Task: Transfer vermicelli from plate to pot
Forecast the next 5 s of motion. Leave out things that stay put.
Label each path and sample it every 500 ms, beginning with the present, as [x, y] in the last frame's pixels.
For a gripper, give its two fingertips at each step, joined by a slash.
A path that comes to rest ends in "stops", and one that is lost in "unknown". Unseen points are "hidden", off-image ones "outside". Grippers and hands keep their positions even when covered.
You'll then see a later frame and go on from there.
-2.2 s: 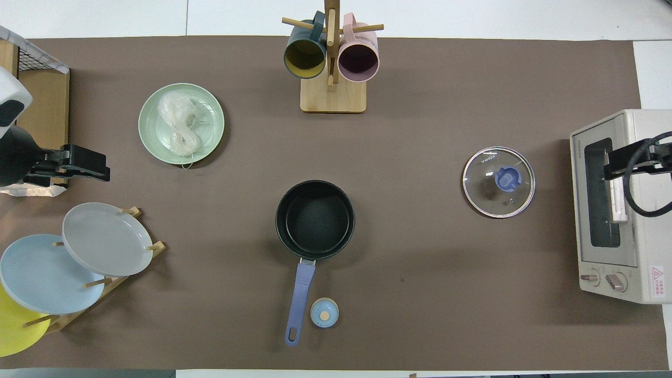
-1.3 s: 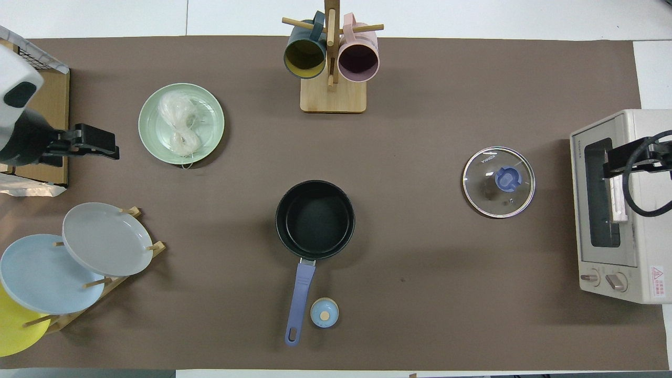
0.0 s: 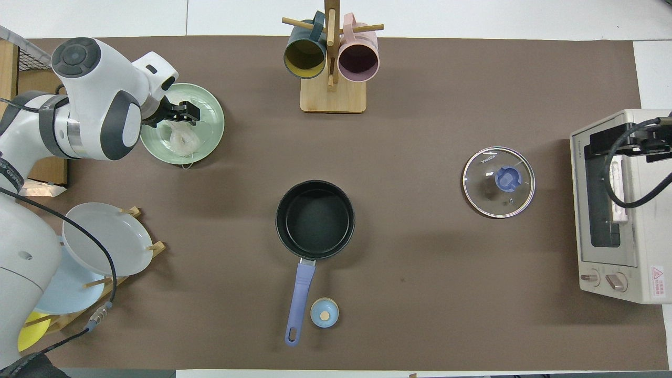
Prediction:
white vermicelli bundle: [180, 123] [176, 126] [171, 120] [238, 174] [303, 226] [320, 238] [320, 233] [318, 227] [316, 222] stops
glass lid with blue knob: [499, 182] [499, 182] [499, 182] [499, 182] [499, 182] [499, 182] [499, 182] [499, 182] [499, 182] [497, 181] [477, 176]
robot's left gripper: [190, 119]/[154, 121] [179, 118]/[167, 118] [174, 113]/[164, 114] [236, 155]/[223, 158] [312, 221]/[301, 224] [317, 223]/[307, 225] [320, 217]/[310, 219] [324, 211]/[301, 215] [306, 179]/[264, 188] [223, 141]/[178, 150] [153, 152]/[101, 160]
robot's right gripper: [646, 154]/[588, 152] [590, 144]/[542, 149] [547, 151]/[507, 157] [520, 165]/[483, 174] [519, 167]/[483, 177] [521, 170]/[486, 181] [521, 173]/[489, 182] [521, 173]/[489, 182] [517, 174]/[492, 181] [516, 174]/[492, 182] [506, 165]/[479, 173]

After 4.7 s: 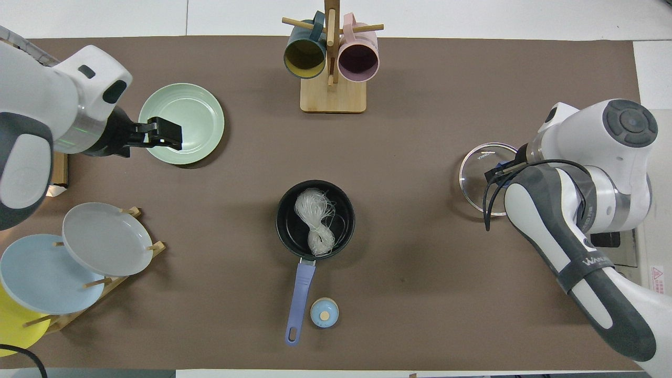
glass lid with blue knob: [496, 180] [456, 173] [390, 181] [335, 210] hidden hidden hidden hidden hidden [314, 218] [314, 218]
robot's left gripper: [176, 142]/[128, 149] [139, 169]/[84, 175] [118, 181]/[57, 187] [124, 177]/[64, 183] [129, 174]/[70, 180] [132, 173]/[75, 179] stops
robot's right gripper: [515, 170]/[490, 178] [477, 164]/[449, 170] [405, 173]/[374, 175] [350, 204]/[319, 204] [326, 220]/[296, 220] [328, 219]/[298, 219] [328, 220]/[299, 220] [328, 219]/[299, 219] [328, 218]/[299, 218] [327, 216]/[298, 216] [329, 216]/[294, 215]

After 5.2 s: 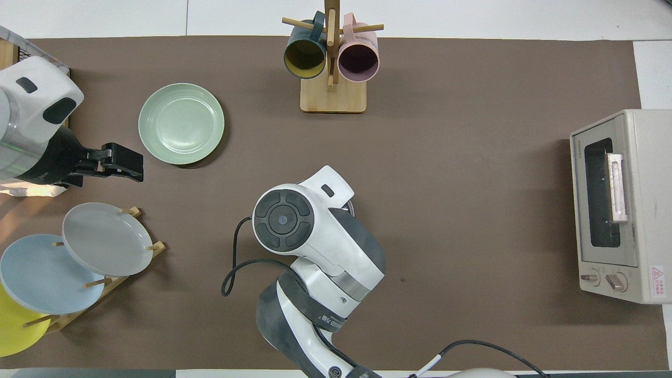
robot's right gripper: [332, 216]/[291, 215] [380, 181]/[334, 178] [507, 164]/[450, 159] [620, 181]/[556, 181] [645, 184]/[583, 185] [655, 181]/[593, 183] [659, 179]/[597, 182] [667, 176]/[604, 178] [665, 176]/[603, 179] [657, 178]/[596, 181] [656, 176]/[596, 181]

